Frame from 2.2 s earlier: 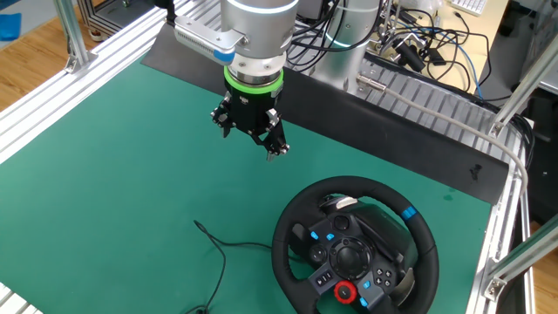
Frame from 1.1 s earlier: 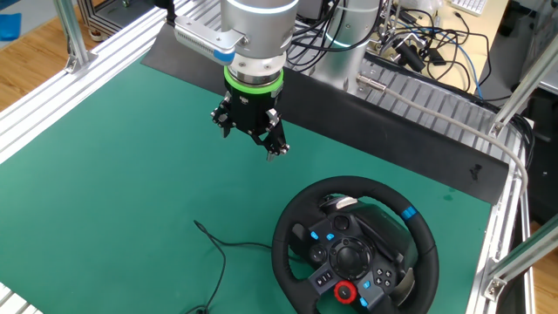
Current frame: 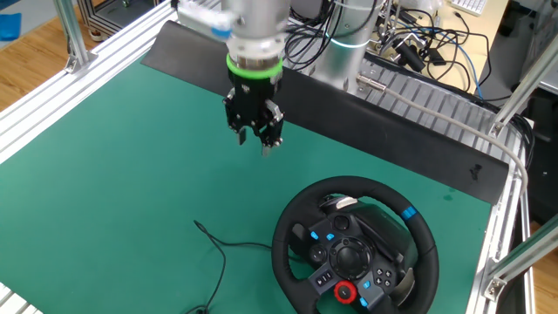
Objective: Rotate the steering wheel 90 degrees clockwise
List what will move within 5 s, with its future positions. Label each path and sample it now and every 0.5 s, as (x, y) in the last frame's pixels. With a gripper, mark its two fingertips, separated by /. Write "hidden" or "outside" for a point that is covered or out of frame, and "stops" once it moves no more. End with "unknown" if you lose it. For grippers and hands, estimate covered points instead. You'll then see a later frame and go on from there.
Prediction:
gripper: (268, 153)/(241, 140) (258, 152)/(254, 150) (262, 151)/(262, 151) (264, 150)/(264, 150) (276, 147)/(276, 147) (275, 152)/(275, 152) (287, 162)/(279, 155) (306, 172)/(294, 160) (303, 177)/(291, 165) (303, 179)/(293, 166) (302, 185)/(293, 173)

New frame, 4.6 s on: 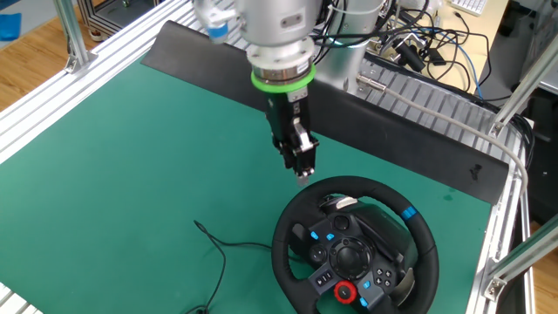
gripper: (303, 182)/(293, 169) (302, 184)/(294, 173) (301, 192)/(294, 180) (301, 192)/(295, 181) (305, 196)/(301, 184) (310, 199)/(307, 188) (309, 198)/(308, 190) (311, 198)/(308, 189) (312, 191)/(309, 184) stops

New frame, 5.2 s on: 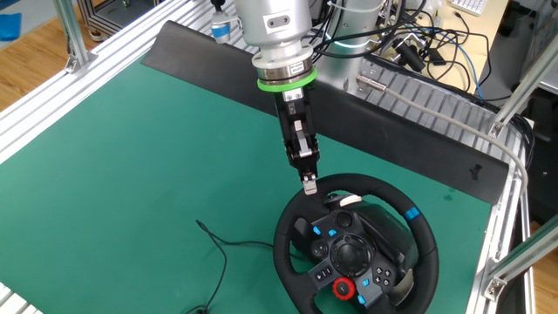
gripper: (312, 191)/(309, 184) (312, 191)/(309, 184) (312, 191)/(309, 184) (312, 196)/(309, 188) (314, 202)/(308, 184) (313, 206)/(308, 190) (311, 210)/(307, 194) stops

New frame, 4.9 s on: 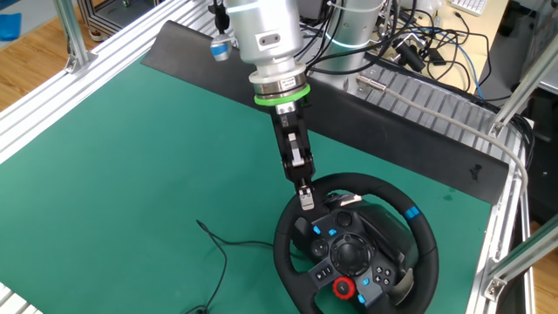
gripper: (309, 207)/(307, 196) (309, 207)/(307, 196) (315, 198)/(312, 188) (321, 165)/(319, 157) (319, 170)/(319, 170) (318, 174)/(318, 174) (313, 180)/(313, 180) (304, 186)/(304, 186) (300, 187)/(300, 187) (310, 180)/(310, 180) (318, 168)/(318, 168)

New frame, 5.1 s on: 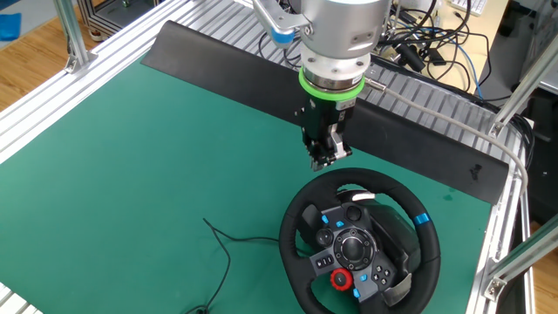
gripper: (318, 168)/(318, 168) (319, 170)/(318, 168) (321, 169)/(317, 163) (321, 170)/(318, 164) (321, 170)/(318, 165) (321, 171)/(318, 165) (315, 190)/(300, 160) (316, 189)/(307, 160) (316, 192)/(314, 165) (315, 201)/(313, 179) (316, 200)/(314, 180)

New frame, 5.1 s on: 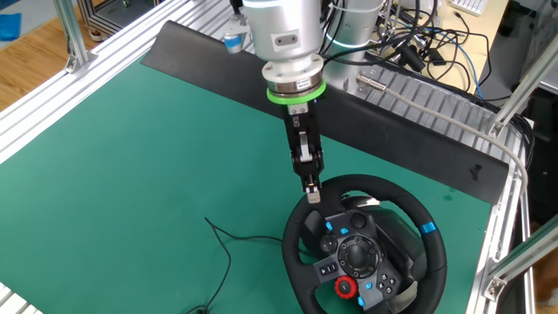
gripper: (316, 200)/(314, 180) (316, 198)/(313, 184) (314, 194)/(313, 187) (313, 195)/(312, 188) (316, 193)/(315, 189) (322, 200)/(320, 186) (326, 205)/(327, 184) (326, 203)/(329, 187) (328, 202)/(333, 189) (341, 195)/(345, 182) (348, 190)/(353, 178)

